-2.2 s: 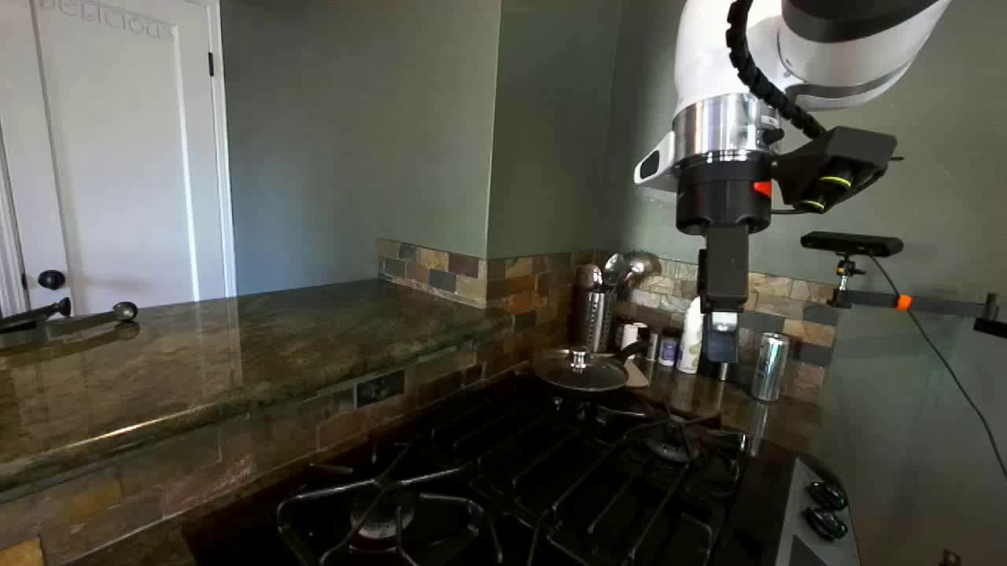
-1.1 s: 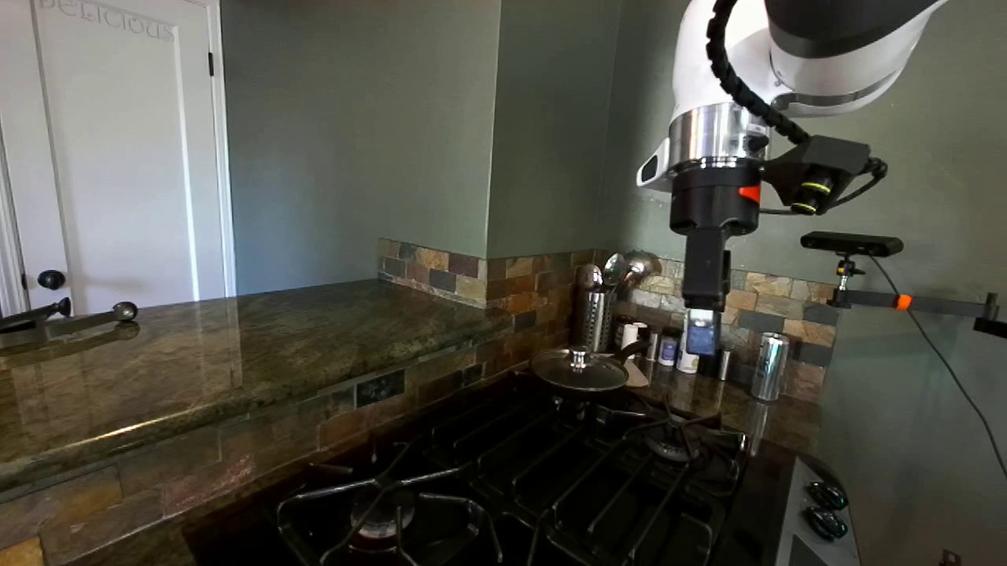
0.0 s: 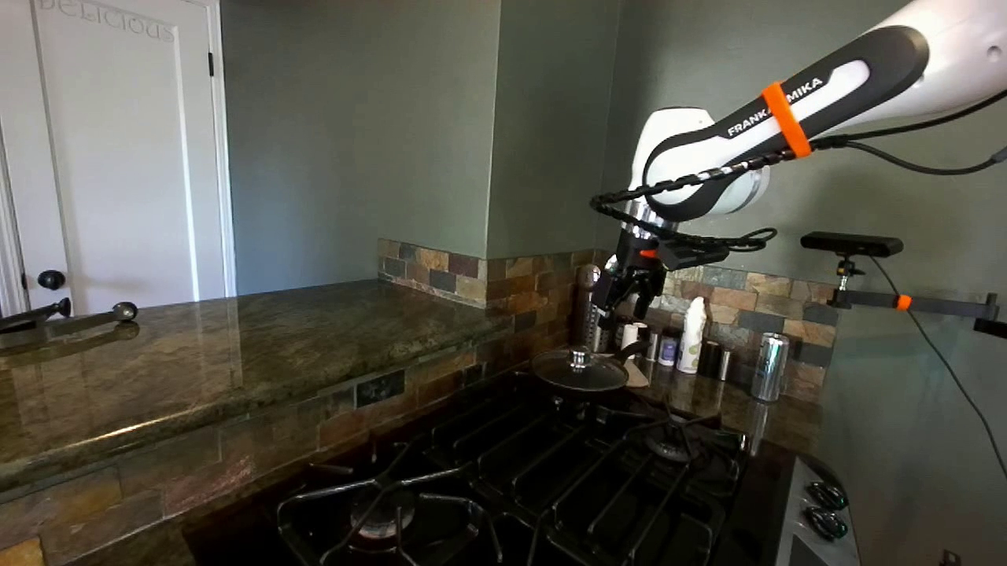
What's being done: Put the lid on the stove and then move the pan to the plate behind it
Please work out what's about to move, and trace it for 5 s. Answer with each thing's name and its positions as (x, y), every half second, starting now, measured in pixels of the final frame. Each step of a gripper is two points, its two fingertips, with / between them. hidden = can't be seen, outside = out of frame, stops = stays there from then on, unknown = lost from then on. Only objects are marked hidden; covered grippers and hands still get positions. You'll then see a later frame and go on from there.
gripper: (638, 319)/(606, 329) (626, 328)/(593, 333) (624, 329)/(590, 335) (613, 334)/(580, 341) (601, 340)/(568, 347) (595, 345)/(563, 353) (591, 352)/(565, 358) (591, 350)/(565, 356) (586, 355)/(569, 359) (586, 354)/(569, 358) (585, 337)/(568, 341)

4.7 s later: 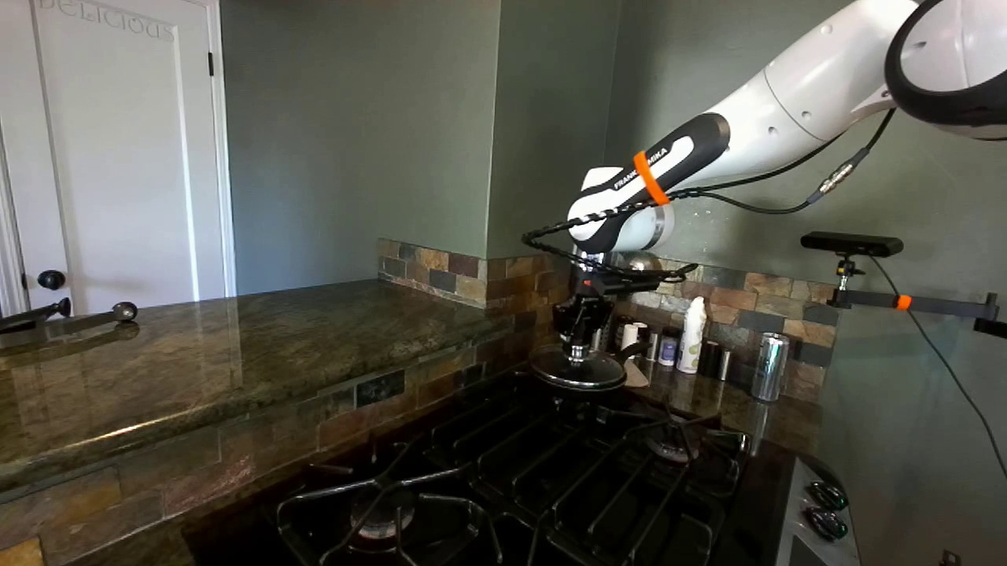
glass lid with metal knob: (577, 366) (570, 352) (554, 373) (537, 393) (526, 415) (524, 427) stops
gripper: (586, 349)/(569, 352) (581, 334)/(564, 338) (564, 348)/(548, 355) (545, 373)/(530, 383) (532, 390)/(517, 401) (534, 399)/(516, 413) (544, 376)/(514, 395) (611, 326)/(575, 336) (664, 329)/(623, 333) (670, 344)/(626, 345) (670, 345)/(626, 345)

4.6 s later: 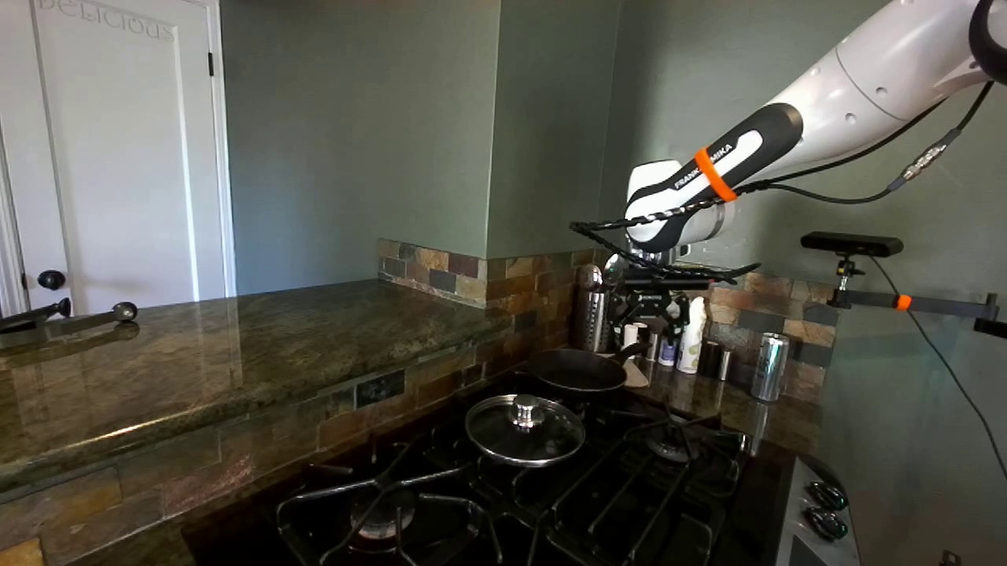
black frying pan: (582, 371) (582, 371) (582, 371) (582, 371) (582, 371) (582, 371) (582, 371) (585, 371) (589, 372) (593, 373) (612, 377)
gripper: (669, 344)/(625, 344) (669, 347)/(625, 346) (662, 349)/(621, 344) (650, 353)/(610, 346) (641, 363)/(602, 357) (633, 368)/(606, 364) (632, 368)/(604, 364) (627, 369)/(607, 366) (628, 369)/(609, 366) (630, 367)/(610, 365) (640, 367)/(620, 366)

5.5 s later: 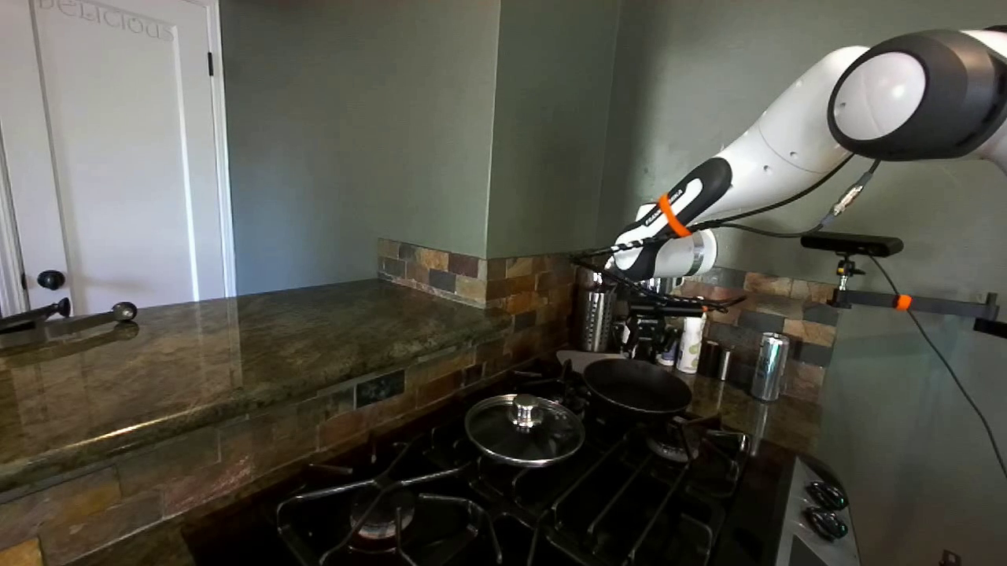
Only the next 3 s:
black frying pan: (637, 387) (658, 397) (665, 401) (671, 405) stops
gripper: (652, 369)/(632, 368) (659, 375)/(640, 376) (663, 378)/(644, 379) (666, 380)/(647, 381) (671, 377)/(645, 379) (678, 364)/(641, 366) (703, 333)/(663, 336)

